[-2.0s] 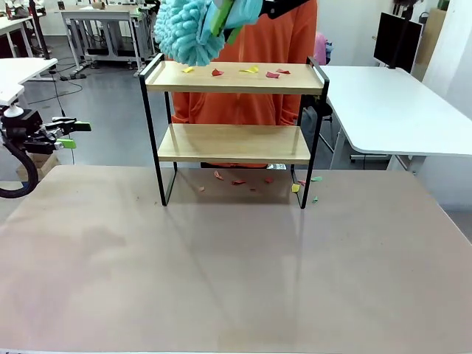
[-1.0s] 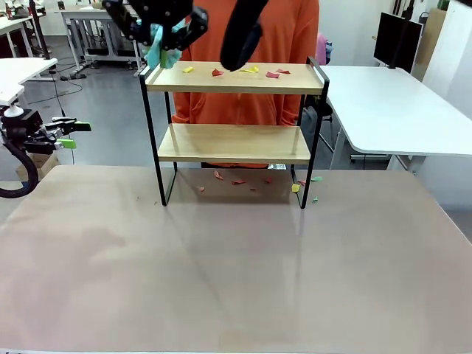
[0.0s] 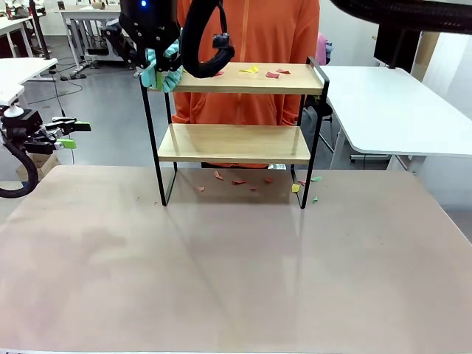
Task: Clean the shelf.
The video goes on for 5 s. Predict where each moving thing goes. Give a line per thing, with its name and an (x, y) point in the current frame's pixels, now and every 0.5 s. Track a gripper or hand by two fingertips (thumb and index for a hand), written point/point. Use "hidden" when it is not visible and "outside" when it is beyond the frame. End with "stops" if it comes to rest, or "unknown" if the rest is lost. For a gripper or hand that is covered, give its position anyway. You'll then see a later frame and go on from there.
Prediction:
turquoise microfiber duster: (161, 69) (170, 68) (193, 67) (245, 65) (289, 60) (308, 57) (287, 57) (234, 55) (270, 145) (322, 204) (345, 229)
small yellow paper scrap: hidden hidden (213, 69) (266, 71) hidden hidden (298, 176) stops
long yellow paper scrap: (251, 70) (251, 70) (251, 70) (270, 72) (298, 104) (305, 153) (302, 180) stops
red paper scrap: (217, 72) (217, 72) (224, 73) (265, 73) hidden hidden (302, 187) stops
pink paper scrap: (273, 75) (273, 75) (273, 75) (281, 76) hidden hidden (307, 213) (307, 213) (307, 213) hidden (307, 213)
pink paper scrap: (283, 72) (283, 72) (283, 72) (289, 72) (310, 130) (328, 193) (334, 201) (334, 201) (334, 201) hidden (334, 201)
robot's right gripper: (157, 85)/(150, 84) (157, 87)/(150, 85) (187, 79)/(181, 78) (243, 87)/(237, 85) (301, 91)/(295, 90) (312, 75)/(306, 73) (310, 65)/(304, 63) (285, 59)/(280, 57) (345, 135)/(343, 137) (401, 192)/(400, 195) (430, 220)/(430, 223)

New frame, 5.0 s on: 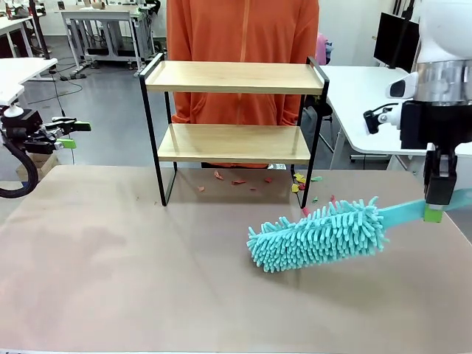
turquoise microfiber duster: (345, 229) (345, 230) (345, 230) (345, 230) (345, 230) (324, 222) (262, 206) (226, 197) (212, 193) (197, 189) (188, 188)
person's hand: outside outside (206, 159)/(201, 164) (209, 162)/(204, 170) (211, 165)/(206, 176) (211, 165)/(206, 176) outside outside outside outside outside
robot's right gripper: (430, 220)/(430, 223) (430, 221)/(430, 224) (430, 221)/(430, 224) (430, 221)/(430, 224) (430, 221)/(430, 224) (419, 220)/(419, 223) (324, 214)/(320, 217) (254, 222)/(248, 223) (253, 221)/(247, 222) (224, 222)/(218, 223) (191, 225)/(186, 226)

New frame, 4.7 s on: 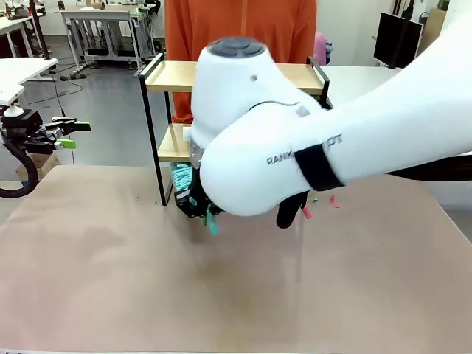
turquoise microfiber duster: (192, 187) (185, 189) (182, 190) (184, 191) (187, 191) (199, 191) (236, 188) (271, 185) (277, 185) (274, 189) (271, 193)
robot's right gripper: (210, 222)/(205, 223) (180, 225)/(175, 225) (175, 222)/(170, 222) (182, 227)/(177, 227) (180, 229)/(175, 229) (196, 221)/(191, 220) (234, 221)/(229, 220) (275, 219)/(270, 218) (283, 217)/(278, 216) (279, 212)/(274, 211) (299, 217)/(294, 217)

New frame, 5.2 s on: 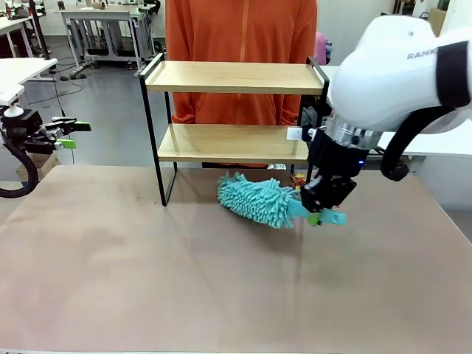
turquoise microfiber duster: (270, 204) (310, 214) (353, 211) (348, 202) (343, 194) (336, 187) (317, 189) (299, 191) (288, 192) stops
robot's left gripper: (77, 145)/(91, 128) (77, 145)/(91, 128) (77, 145)/(91, 128) (77, 145)/(91, 128) (77, 145)/(91, 128) (77, 142)/(93, 125) (97, 159)/(110, 140) (121, 173)/(129, 156) (124, 174)/(134, 156) (169, 193)/(179, 171) (186, 194)/(192, 171)
robot's right gripper: (314, 225)/(310, 226) (383, 224)/(380, 226) (449, 217)/(448, 221) (446, 218)/(446, 221) (446, 218)/(446, 221) (413, 185)/(413, 188) (377, 176)/(378, 179) (367, 183)/(371, 186) stops

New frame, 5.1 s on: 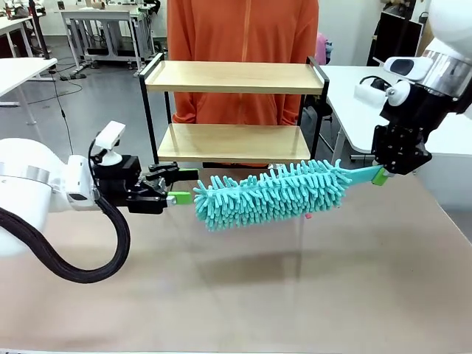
turquoise microfiber duster: (289, 192) (289, 192) (289, 192) (289, 192) (289, 192) (292, 192) (294, 192) (297, 192) (297, 192) (292, 185) (235, 97)
robot's left gripper: (190, 197)/(197, 174) (209, 209)/(216, 185) (226, 217)/(229, 194) (233, 219)/(235, 202) (238, 210)/(239, 200) (238, 204)/(238, 199) (238, 204)/(238, 200) (238, 205)/(238, 200) (238, 205)/(238, 201) (235, 199)/(235, 195) (179, 110)/(178, 108)
robot's right gripper: (370, 183)/(373, 186) (370, 183)/(373, 186) (370, 183)/(373, 186) (370, 183)/(373, 186) (370, 183)/(373, 186) (371, 184)/(374, 187) (366, 171)/(386, 189) (380, 125)/(400, 140) (425, 61)/(441, 70) (427, 59)/(442, 66) (427, 59)/(442, 65)

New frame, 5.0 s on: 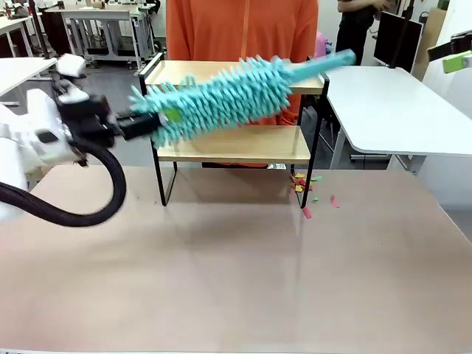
turquoise microfiber duster: (235, 97) (158, 66) (81, 36) (48, 55) (47, 95) (50, 109) (51, 110) stops
robot's left gripper: (179, 110)/(178, 108) (90, 25)/(87, 25) (20, 10)/(13, 9) (9, 57)/(2, 57) (39, 105)/(32, 106) (43, 119)/(37, 119) (42, 118)/(36, 119) (41, 118)/(35, 119) (44, 117)/(32, 119) (51, 112)/(19, 118) outside

